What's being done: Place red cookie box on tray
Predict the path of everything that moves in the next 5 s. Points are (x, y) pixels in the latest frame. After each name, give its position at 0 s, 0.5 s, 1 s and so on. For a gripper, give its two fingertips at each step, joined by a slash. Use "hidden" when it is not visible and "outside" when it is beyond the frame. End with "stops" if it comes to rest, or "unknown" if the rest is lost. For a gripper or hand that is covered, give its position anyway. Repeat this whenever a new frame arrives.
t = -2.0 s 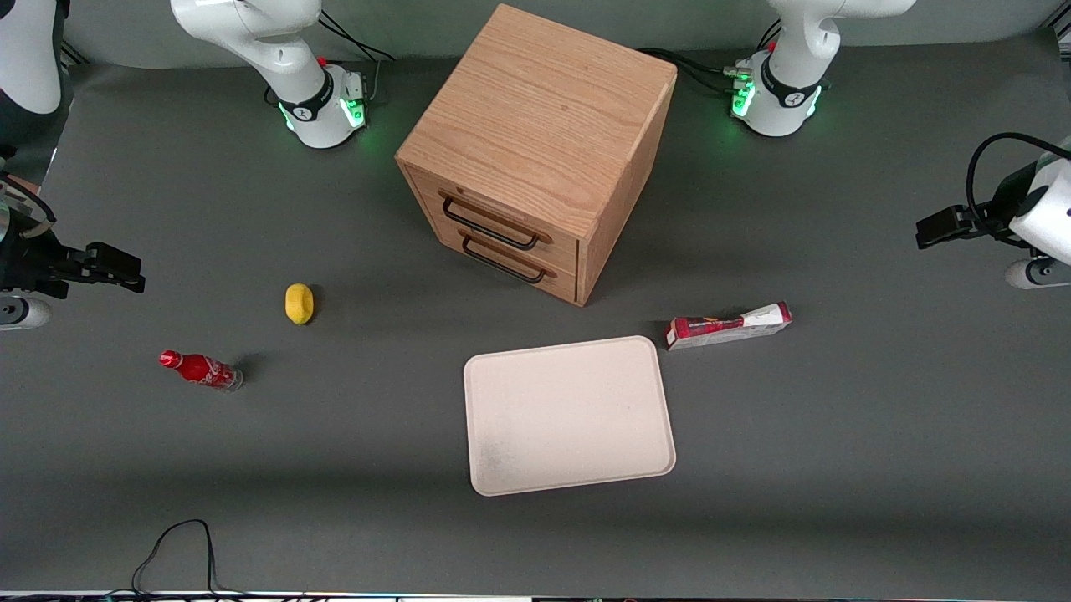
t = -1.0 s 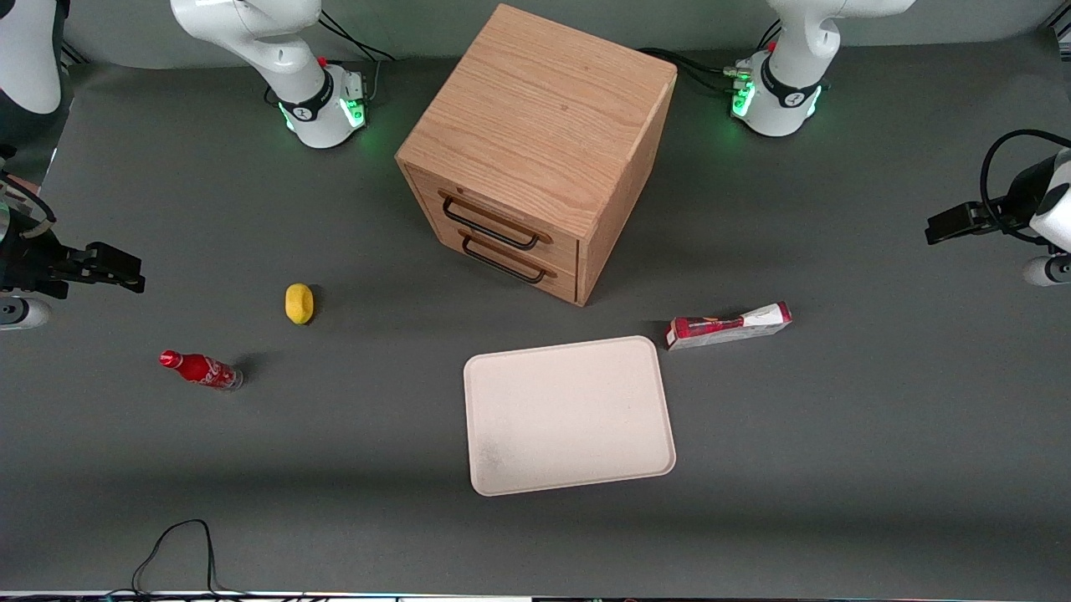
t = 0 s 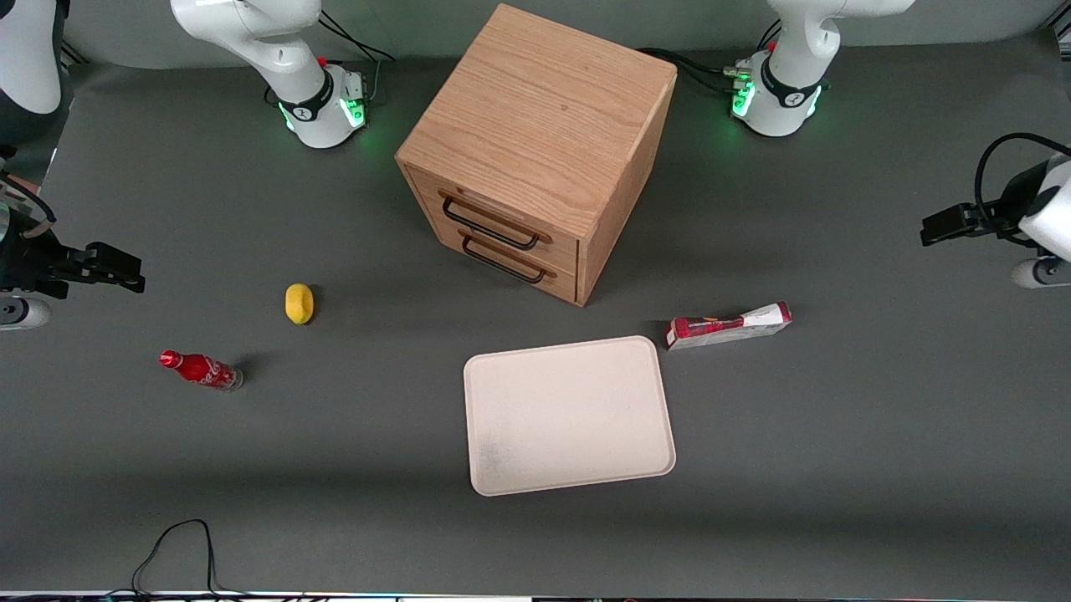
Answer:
red cookie box: (728, 324) (728, 324) (728, 324) (728, 324) (728, 324) (728, 324) (728, 324) (728, 324) (728, 324) (728, 322) (756, 298)
gripper: (924, 239)/(993, 233) (885, 224)/(945, 259) (825, 203)/(866, 259) (818, 219)/(853, 277) (760, 273)/(785, 322) (731, 289)/(743, 334) (737, 302)/(746, 347) (726, 301)/(736, 343) (726, 317)/(731, 336) (728, 326)/(728, 328) (750, 303)/(750, 304)

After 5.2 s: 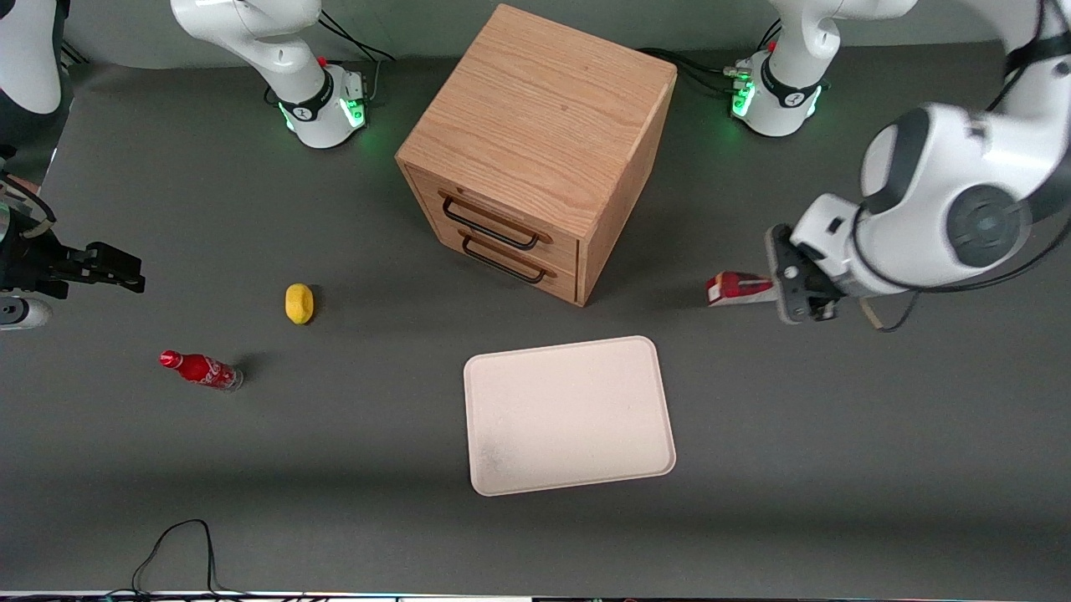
red cookie box: (773, 283) (798, 273) (718, 323) (648, 370) (645, 401) (649, 416) stops
gripper: (786, 282)/(787, 284) (836, 257)/(837, 259) (723, 326)/(725, 327) (637, 364)/(639, 364) (650, 409)/(652, 409) (650, 415)/(652, 415) (641, 414)/(643, 414) (624, 417)/(658, 408) (629, 410)/(677, 397) (682, 379)/(738, 370) (813, 303)/(877, 299)

